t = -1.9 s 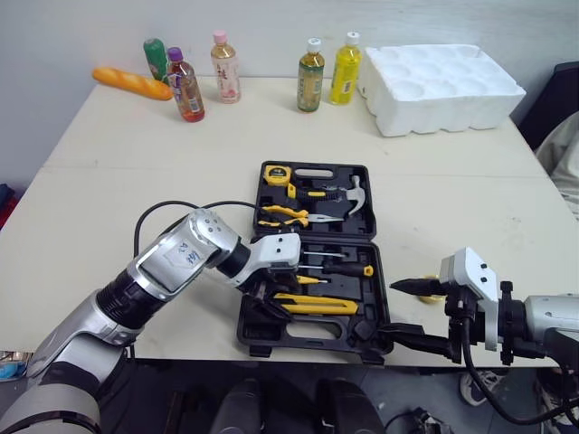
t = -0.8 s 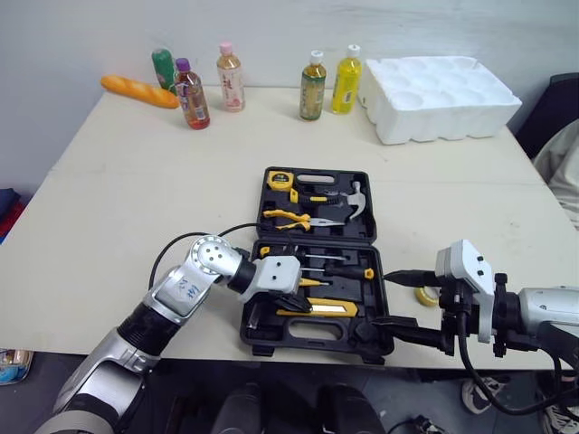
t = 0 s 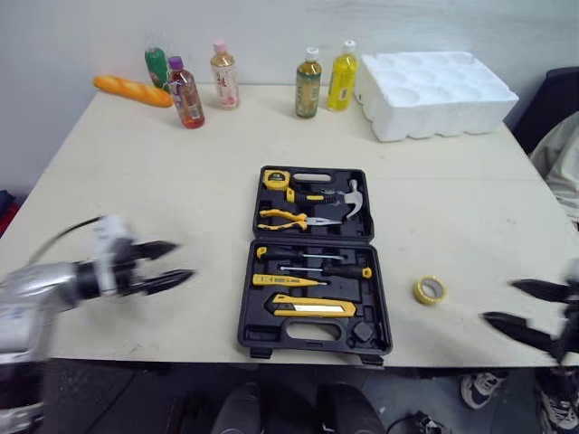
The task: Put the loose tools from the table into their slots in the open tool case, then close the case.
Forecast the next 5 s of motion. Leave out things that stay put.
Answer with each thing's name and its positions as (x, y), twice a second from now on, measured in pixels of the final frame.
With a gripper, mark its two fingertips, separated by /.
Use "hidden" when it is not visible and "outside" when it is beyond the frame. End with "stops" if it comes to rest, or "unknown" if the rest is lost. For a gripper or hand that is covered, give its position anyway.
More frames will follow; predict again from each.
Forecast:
yellow tape roll: (430, 290) (430, 290) (430, 290) (430, 290) (430, 290) (428, 291) (425, 293) (377, 299) (355, 325) (365, 330) (367, 332)
left gripper: (179, 245)/(196, 272) (127, 237)/(151, 262) (216, 229)/(224, 273) (291, 235)/(287, 290) (318, 249)/(309, 305) (324, 252)/(315, 309) (327, 252)/(318, 310) (318, 279)/(307, 336) (315, 287)/(301, 343) (319, 284)/(303, 340) (317, 280)/(301, 335)
right gripper: (509, 283)/(479, 316) (574, 285)/(544, 313) (501, 270)/(488, 309) (442, 266)/(439, 312) (430, 273)/(430, 317) (429, 280)/(429, 319) (420, 287)/(421, 315) (377, 300)/(381, 319) (355, 326)/(355, 347) (362, 326)/(363, 362) (358, 328)/(359, 354)

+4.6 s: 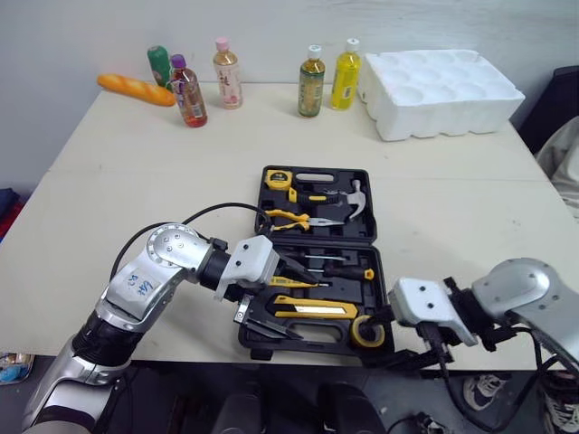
yellow utility knife: (312, 307) (312, 307) (312, 307) (312, 307) (312, 307) (313, 307) (314, 307) (315, 307) (315, 306) (315, 296) (309, 258)
yellow tape roll: (367, 331) (367, 332) (366, 333) (366, 333) (366, 333) (367, 332) (368, 331) (369, 330) (371, 328) (369, 317) (358, 276)
black plastic tool case: (314, 263) (314, 263) (314, 263) (314, 263) (314, 263) (315, 263) (316, 263) (317, 262) (318, 261) (319, 245) (320, 200)
left gripper: (319, 283)/(303, 339) (316, 279)/(301, 334) (313, 275)/(298, 329) (273, 256)/(266, 285) (233, 236)/(234, 240) (228, 227)/(235, 235) (223, 218)/(237, 231) (238, 217)/(246, 226) (253, 215)/(256, 222) (263, 205)/(262, 210) (251, 175)/(252, 187)
right gripper: (363, 326)/(365, 364) (357, 328)/(358, 352) (351, 331)/(351, 339) (365, 290)/(365, 295) (383, 247)/(382, 252) (396, 234)/(388, 246) (408, 222)/(394, 240) (393, 219)/(384, 232) (378, 216)/(374, 224) (368, 205)/(368, 210) (380, 179)/(379, 191)

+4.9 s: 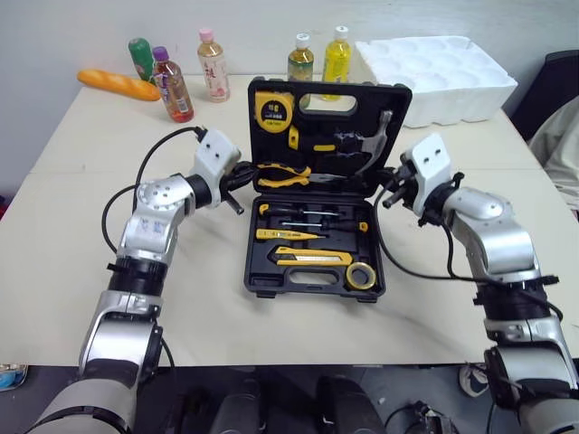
black plastic tool case: (322, 189) (309, 245) (309, 253) (311, 252) (319, 250) (331, 254) (349, 268) (353, 272) stops
left gripper: (259, 166)/(257, 173) (218, 208)/(234, 242) (111, 251)/(128, 270) (178, 219)/(184, 229) (256, 187)/(256, 191) (273, 201)/(273, 205) (280, 235)/(279, 239) (336, 244)/(335, 248) (404, 246)/(403, 250) (418, 249)/(414, 253) (412, 249)/(409, 252)
right gripper: (376, 172)/(376, 177) (396, 209)/(390, 248) (501, 285)/(492, 310) (442, 298)/(439, 309) (378, 318)/(378, 324) (384, 307)/(384, 312) (411, 289)/(411, 293) (425, 284)/(425, 288) (436, 282)/(436, 286) (432, 281)/(432, 285) (430, 273)/(430, 277)

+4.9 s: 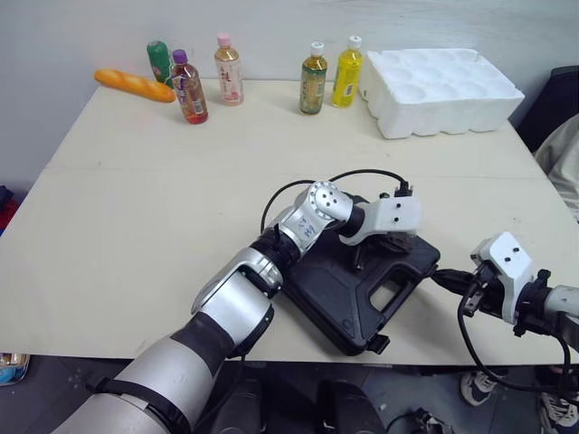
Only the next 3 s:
left gripper: (413, 249)/(409, 252) (412, 250)/(408, 253) (389, 276)/(385, 280) (366, 302)/(362, 306) (354, 315)/(349, 320) (299, 271)/(299, 287) (215, 214)/(219, 248)
right gripper: (431, 273)/(431, 277) (426, 274)/(426, 278) (405, 300)/(405, 305) (384, 327)/(384, 332) (373, 340)/(373, 346) (426, 311)/(419, 333) (494, 274)/(476, 321)

